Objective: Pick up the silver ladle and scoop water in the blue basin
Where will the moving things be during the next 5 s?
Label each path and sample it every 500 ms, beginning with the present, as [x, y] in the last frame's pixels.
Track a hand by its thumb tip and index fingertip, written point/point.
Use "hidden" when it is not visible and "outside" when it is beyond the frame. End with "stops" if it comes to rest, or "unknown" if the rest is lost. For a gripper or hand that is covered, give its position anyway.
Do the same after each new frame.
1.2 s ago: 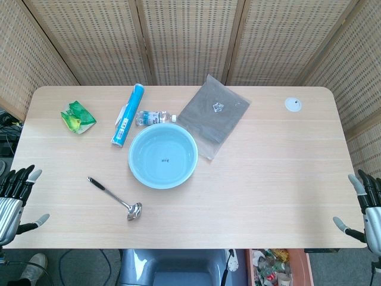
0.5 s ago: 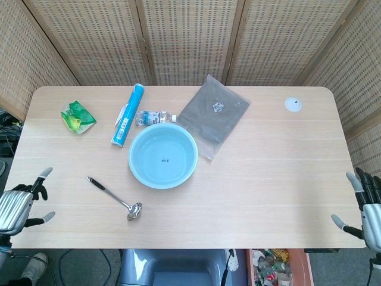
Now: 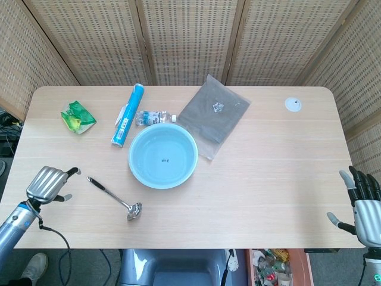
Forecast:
silver ladle with black handle: [117, 199] [117, 199] [117, 199] [117, 199] [117, 199] [117, 199] [115, 199] [112, 199] [115, 188] [129, 162] [143, 149]
left robot hand: [71, 195]/[80, 173] [92, 189]/[97, 178] [95, 190]/[101, 180] [98, 191]/[103, 181] [99, 191]/[104, 183] [99, 190]/[104, 183] [95, 190]/[99, 183] [89, 188]/[93, 182] [90, 176]/[94, 170] [103, 150]/[107, 143] [120, 138]/[124, 132]
right robot hand: [328, 213]/[341, 171] [328, 213]/[341, 171] [329, 213]/[341, 171] [329, 213]/[342, 170] [329, 213]/[342, 171] [330, 213]/[343, 172] [329, 213]/[342, 172] [329, 213]/[342, 171] [331, 211]/[345, 169] [338, 207]/[355, 165] [345, 204]/[366, 162]

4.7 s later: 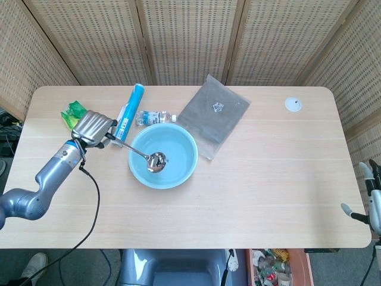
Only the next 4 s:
silver ladle with black handle: [136, 151] [147, 147] [155, 149] [160, 151] [158, 152] [156, 152] [160, 151] [157, 149] [143, 145]
left robot hand: [110, 139]/[113, 132] [127, 138]/[132, 131] [136, 137]/[139, 130] [141, 138]/[143, 131] [140, 138]/[141, 131] [138, 138]/[140, 131] [138, 142]/[142, 135] [131, 141]/[135, 134] [118, 135]/[123, 128]
right robot hand: [342, 204]/[360, 163] [348, 203]/[369, 161] [353, 202]/[377, 163] [357, 202]/[380, 163] [356, 203]/[380, 164] [356, 203]/[380, 163] [354, 202]/[378, 161] [349, 201]/[372, 160] [348, 200]/[371, 159]

